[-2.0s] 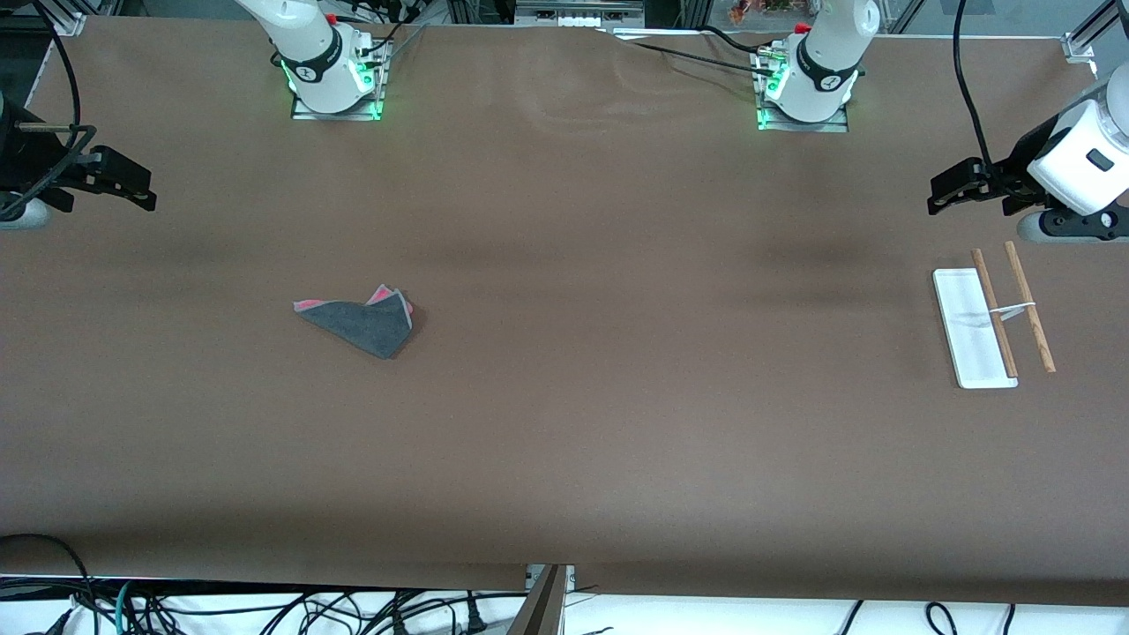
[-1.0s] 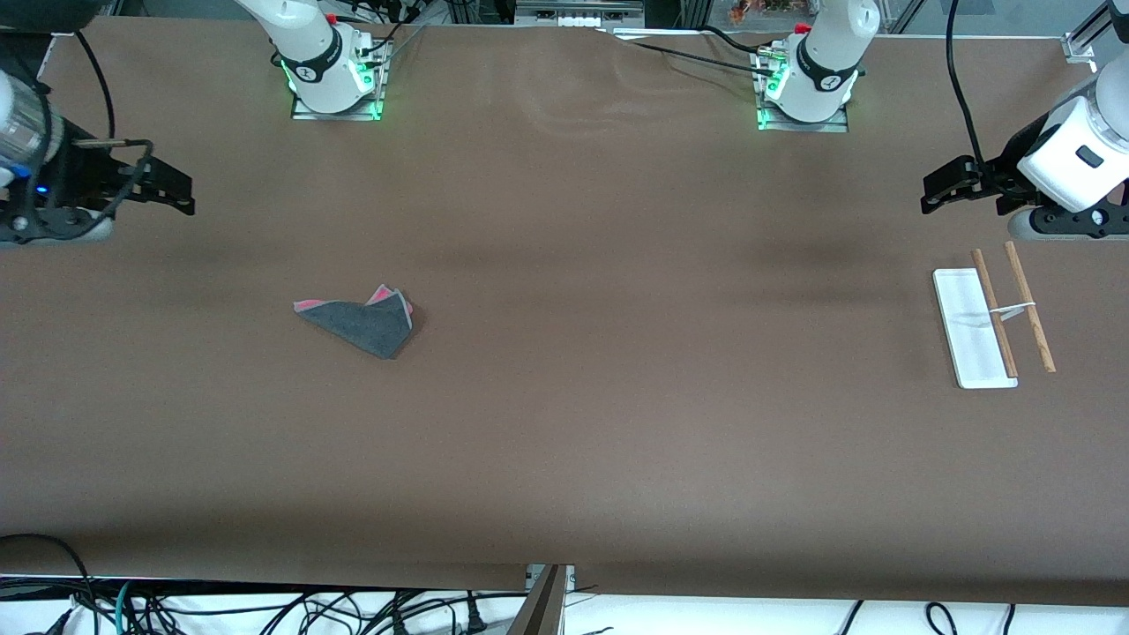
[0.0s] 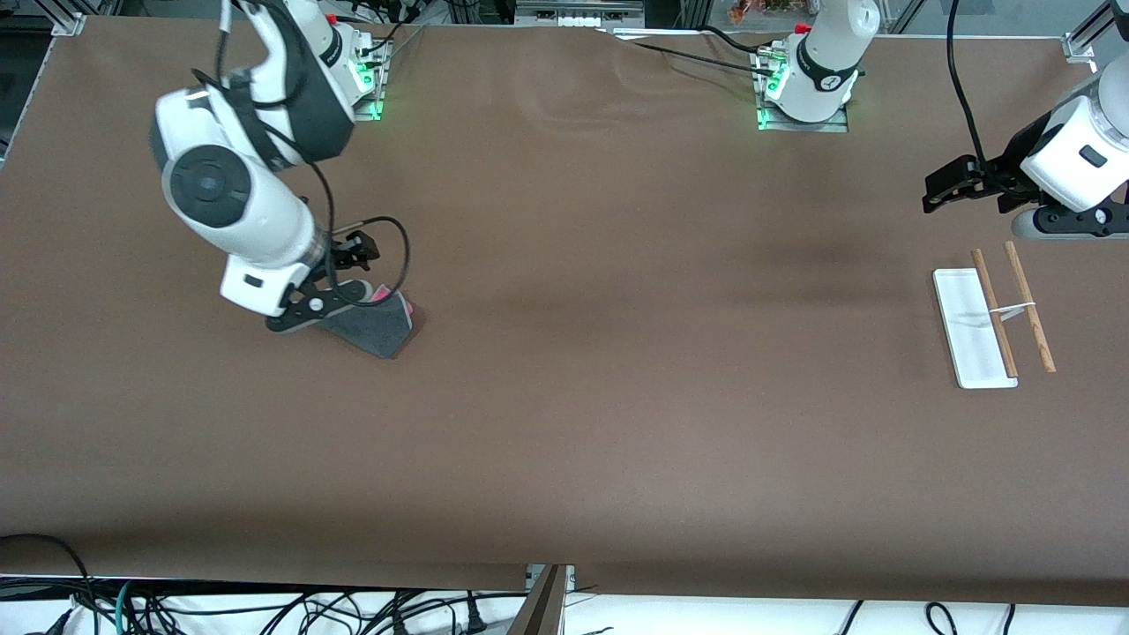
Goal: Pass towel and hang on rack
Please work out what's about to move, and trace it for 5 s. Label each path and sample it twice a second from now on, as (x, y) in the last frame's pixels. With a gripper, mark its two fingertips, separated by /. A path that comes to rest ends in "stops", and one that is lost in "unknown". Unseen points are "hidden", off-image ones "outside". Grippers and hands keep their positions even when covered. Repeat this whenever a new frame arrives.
robot's right gripper: (304, 288)/(360, 267) (349, 317)/(396, 292) (371, 325)/(413, 300) (373, 311)/(412, 287) (375, 310)/(412, 288) (375, 319)/(411, 296) (380, 319)/(402, 305) (377, 324)/(395, 314) (368, 324)/(401, 306) (373, 323)/(407, 303) (382, 321)/(402, 309)

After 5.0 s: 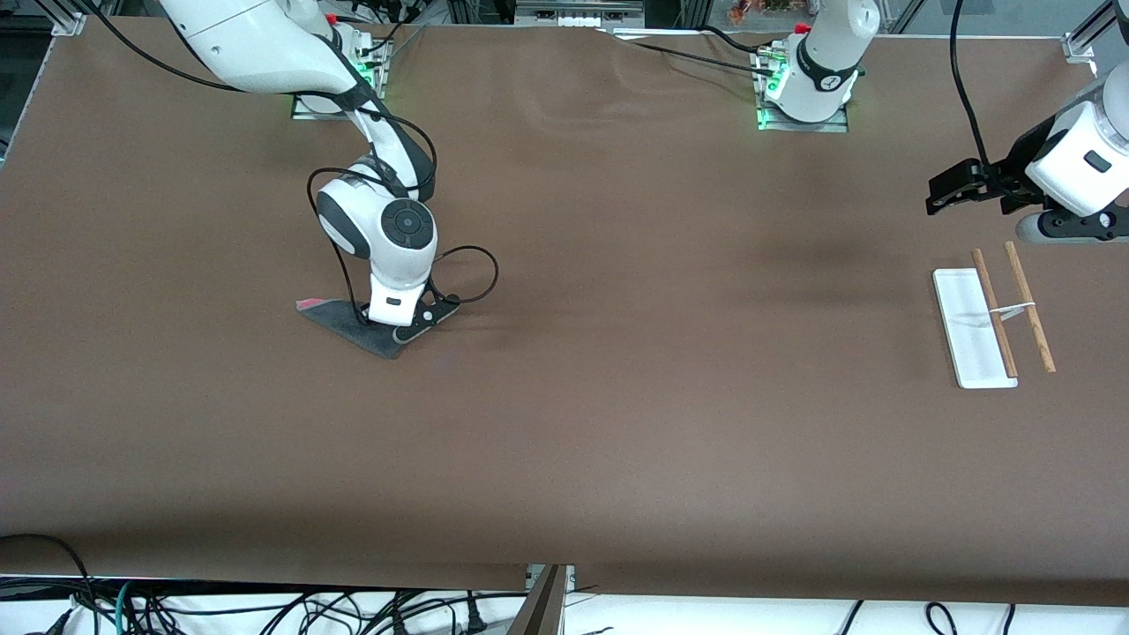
grey and pink towel: (365, 323) (367, 324) (372, 332) (399, 341) (459, 315) (540, 253) (575, 231) (597, 220) (607, 217) stops
robot's left gripper: (931, 207)/(999, 205) (931, 207)/(999, 205) (931, 206)/(999, 205) (943, 207)/(1012, 204) (944, 206)/(1013, 204) (943, 206)/(1012, 204) (940, 206)/(1010, 204) (939, 207)/(1008, 205) (907, 220)/(970, 222) (842, 283)/(885, 295) (777, 304)/(806, 329)
robot's right gripper: (382, 321)/(402, 309) (386, 323)/(395, 317) (389, 324)/(389, 323) (377, 323)/(378, 322) (438, 268)/(439, 268) (540, 207)/(540, 206) (598, 172)/(598, 171) (610, 165)/(611, 165) (613, 171)/(614, 170) stops

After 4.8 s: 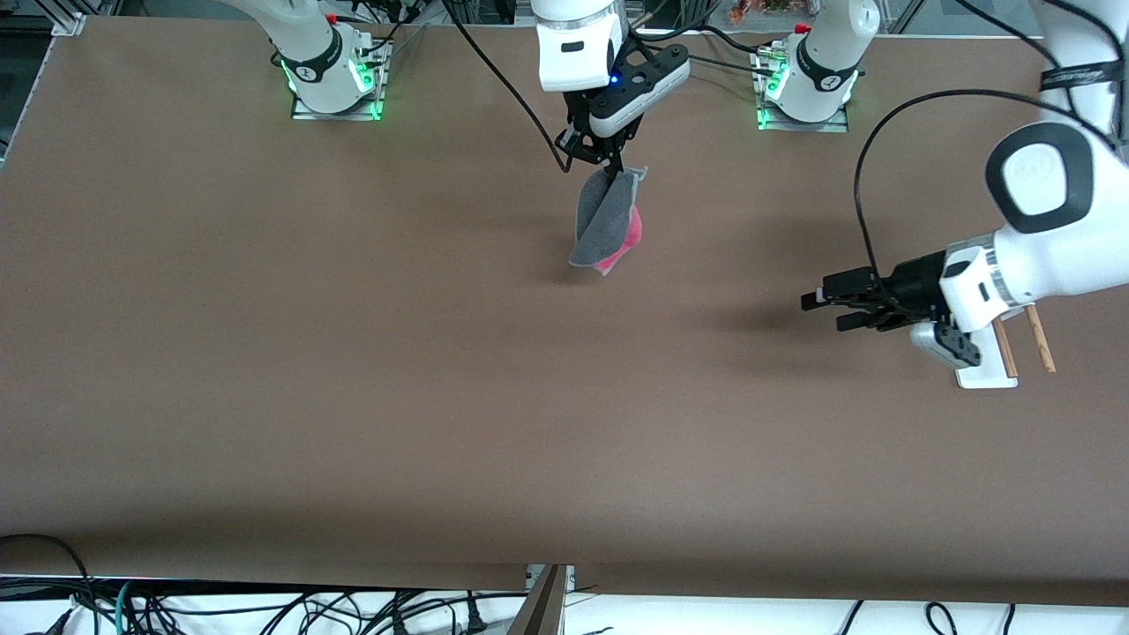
grey and pink towel: (607, 220) (608, 220) (609, 219) (610, 219) (615, 222) (620, 227) (623, 233) (626, 235) (654, 247) (737, 278) (820, 299)
robot's left gripper: (802, 303)/(834, 322) (742, 297)/(769, 332) (690, 283)/(704, 330) (657, 275)/(660, 322) (626, 256)/(625, 303) (613, 248)/(612, 295) (612, 252)/(611, 292) (610, 271)/(610, 277) (658, 296)/(658, 297) (729, 304)/(729, 305) (862, 277)/(862, 278)
robot's right gripper: (613, 174)/(614, 173) (614, 173)/(615, 173) (615, 172)/(616, 172) (616, 172)/(616, 171) (621, 171)/(622, 171) (627, 180)/(628, 179) (634, 191)/(635, 190) (634, 191)/(635, 190) (628, 197)/(636, 191) (590, 219)/(636, 185) (485, 259)/(547, 230)

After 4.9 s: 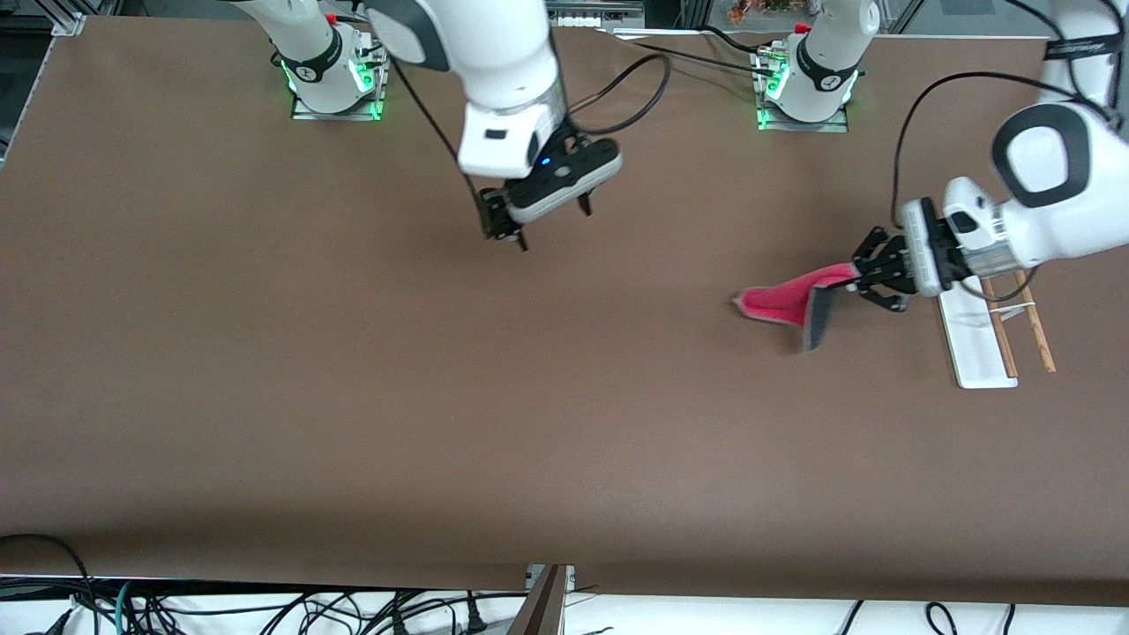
grey and pink towel: (797, 302) (883, 290) (952, 286) (997, 289) (1011, 283) (1003, 285) stops
robot's left gripper: (834, 284)/(834, 285) (923, 270)/(923, 271) (1017, 268)/(1018, 269) (1077, 271)/(1078, 272) (1096, 279)/(1096, 280) (1096, 286)/(1098, 290) (1127, 295)/outside outside outside (1006, 232)/(1066, 273) (936, 211)/(1000, 221)
robot's right gripper: (521, 247)/(580, 215) (360, 303)/(429, 287) (187, 292)/(261, 293) (88, 249)/(168, 252) (68, 230)/(141, 231) (48, 222)/(124, 223) (37, 211)/(112, 211) (54, 210)/(125, 208) (68, 210)/(141, 206) stops

